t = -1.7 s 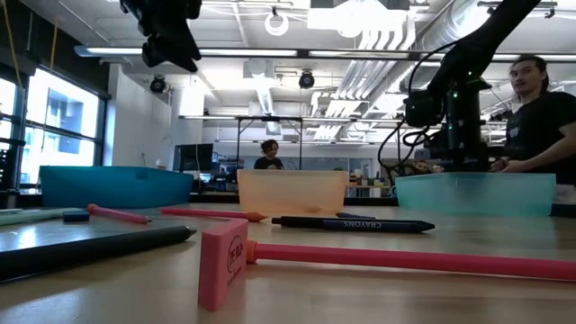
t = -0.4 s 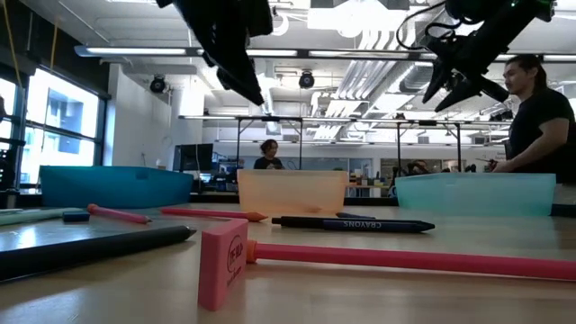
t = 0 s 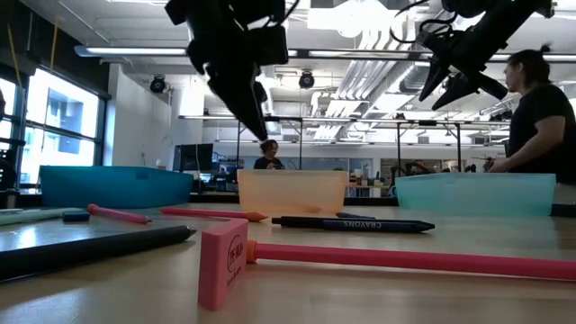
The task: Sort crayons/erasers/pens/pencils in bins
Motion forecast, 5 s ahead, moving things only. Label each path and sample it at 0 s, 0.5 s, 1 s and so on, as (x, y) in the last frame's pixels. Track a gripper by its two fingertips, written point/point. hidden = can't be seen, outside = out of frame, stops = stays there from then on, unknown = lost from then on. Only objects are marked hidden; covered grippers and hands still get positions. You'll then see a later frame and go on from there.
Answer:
pink pencil with orange cap: (214, 213) (214, 213) (214, 213) (214, 213) (211, 209) (217, 180) (257, 115) (286, 111) (287, 158) (285, 171) hidden
robot's left gripper: (264, 140)/(259, 133) (265, 184)/(258, 184) (266, 190)/(257, 192) (257, 218)/(246, 223) (251, 225)/(251, 225) (271, 175)/(271, 175) (307, 72)/(308, 71) (308, 90)/(308, 90) (309, 145)/(309, 145) (303, 158)/(307, 156) (295, 143)/(302, 139)
robot's right gripper: (420, 101)/(431, 109) (418, 107)/(430, 114) (418, 109)/(430, 116) (418, 109)/(429, 116) (418, 109)/(429, 116) (418, 109)/(429, 116) (418, 110)/(430, 116) (418, 110)/(430, 116) (419, 110)/(430, 116) (419, 110)/(430, 116) (404, 98)/(414, 105)

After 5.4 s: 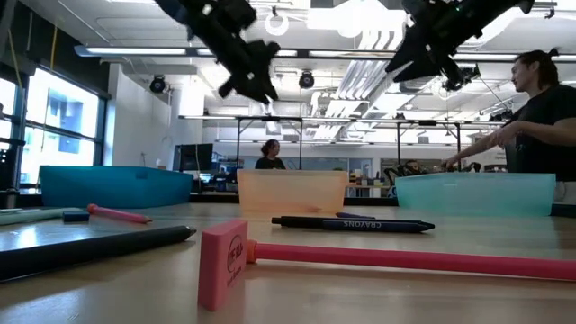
blue-purple crayon: (356, 217) (356, 217) (356, 217) (356, 217) (356, 217) (356, 217) (356, 217) (358, 217) (360, 217) (341, 211) (277, 168)
robot's left gripper: (269, 101)/(276, 97) (231, 95)/(235, 91) (212, 123)/(217, 118) (207, 130)/(211, 126) (194, 137)/(198, 135) (193, 137)/(198, 135) (195, 137)/(199, 135) (195, 137)/(199, 135) (177, 144)/(179, 142) (172, 145)/(173, 142) (180, 133)/(179, 125)
robot's right gripper: (385, 72)/(392, 81) (371, 29)/(376, 41) (357, 36)/(363, 46) (359, 85)/(368, 92) (360, 142)/(376, 146) (346, 179)/(364, 182) (351, 211)/(369, 211) (360, 226)/(372, 226) (369, 227)/(370, 227) (346, 216)/(347, 216) (280, 176)/(281, 177)

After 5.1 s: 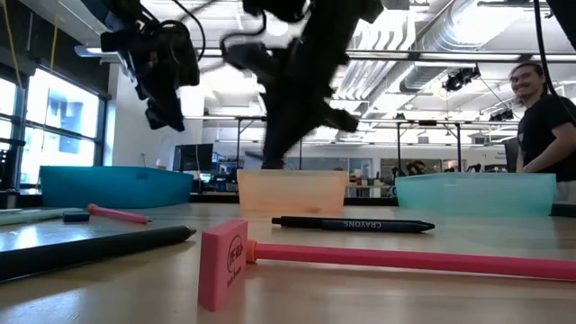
blue-purple crayon: (265, 158) (229, 79) (224, 64) (219, 49) (219, 49) (219, 49) (207, 100) (178, 140) (135, 151) (131, 167) hidden
robot's left gripper: (182, 128)/(181, 119) (193, 114)/(193, 95) (217, 65)/(207, 40) (231, 44)/(223, 23) (230, 40)/(228, 35) (231, 43)/(230, 40) (229, 83)/(229, 81) (183, 127)/(184, 126) (144, 142)/(145, 142) (138, 161)/(139, 161) (135, 167)/(139, 167)
robot's right gripper: (269, 161)/(269, 162) (233, 83)/(234, 84) (226, 49)/(226, 49) (225, 47)/(225, 47) (225, 47)/(225, 47) (222, 46)/(229, 51) (240, 51)/(258, 64) (259, 60)/(274, 69) (265, 66)/(278, 75) (264, 86)/(278, 93) (261, 95)/(276, 102)

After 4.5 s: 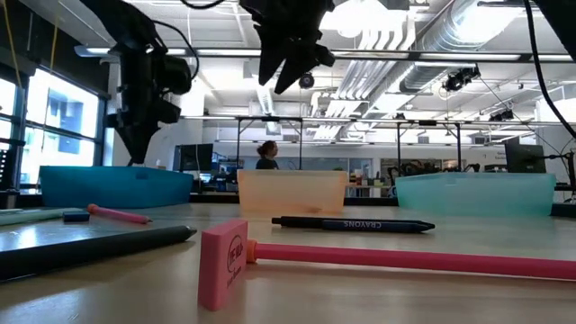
black pen: (349, 223) (349, 223) (349, 223) (349, 223) (349, 223) (349, 223) (349, 223) (349, 223) (353, 223) (360, 206) (367, 175)
robot's left gripper: (138, 161)/(139, 161) (135, 167)/(139, 167) (138, 149)/(143, 149) (159, 115)/(164, 111) (155, 102)/(158, 96) (155, 95)/(158, 88) (154, 98)/(158, 92) (154, 98)/(158, 92) (153, 99)/(157, 95) (143, 101)/(147, 96) (139, 101)/(141, 96)
robot's right gripper: (264, 86)/(278, 93) (261, 95)/(276, 102) (258, 107)/(274, 113) (294, 139)/(306, 142) (359, 178)/(362, 176) (294, 177)/(301, 178) (280, 209)/(288, 208) (289, 245)/(298, 238) (297, 243)/(300, 241) (297, 238)/(299, 237) (301, 174)/(302, 174)

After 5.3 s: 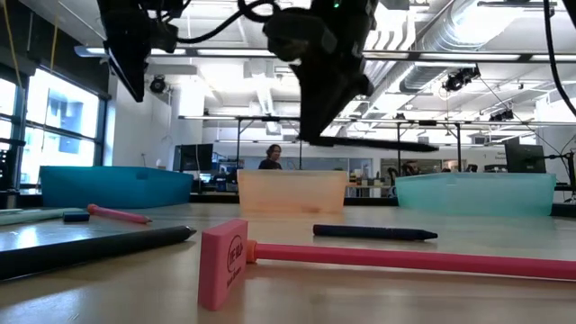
black pen: (371, 144) (379, 137) (441, 118) (504, 99) (553, 83) hidden hidden hidden hidden hidden hidden
navy crayon with white lettering: (373, 233) (374, 230) (375, 228) (375, 226) (376, 223) (376, 221) stops
robot's left gripper: (140, 101)/(141, 96) (147, 100)/(148, 95) (147, 100)/(149, 95) (147, 100)/(149, 96) (146, 100)/(150, 95) (145, 100)/(151, 95) (145, 96)/(151, 89) (137, 85)/(140, 75) (129, 92)/(118, 82) (168, 116)/(153, 110) (164, 150)/(146, 145)
robot's right gripper: (307, 141)/(309, 141) (317, 136)/(318, 136) (360, 122)/(361, 122) (428, 108)/(428, 108) (533, 100)/(534, 101) outside outside outside outside outside (532, 9)/(547, 16)

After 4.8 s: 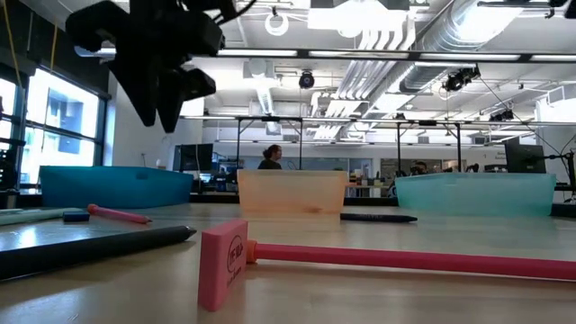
pink pencil with orange cap: (119, 214) (119, 214) (119, 214) (124, 214) (129, 213) (130, 213) (182, 172) (246, 120) (266, 128) (275, 151) (284, 174)
robot's left gripper: (168, 132)/(151, 126) (142, 181)/(120, 179) (132, 208)/(110, 209) (138, 211)/(116, 213) (131, 224)/(122, 225) (128, 225)/(127, 225) (155, 193)/(155, 193) (256, 117)/(256, 117) (289, 99)/(290, 99) (294, 155)/(294, 154) (288, 169)/(290, 168)
robot's right gripper: (562, 9)/outside (500, 8)/(513, 15) (477, 27)/(489, 32) (473, 31)/(484, 35) (473, 31)/(484, 35) (472, 31)/(485, 35) (467, 23)/(480, 28) (448, 17)/(460, 23) (432, 37)/(442, 39) (423, 55)/(431, 55) (420, 56)/(428, 56)

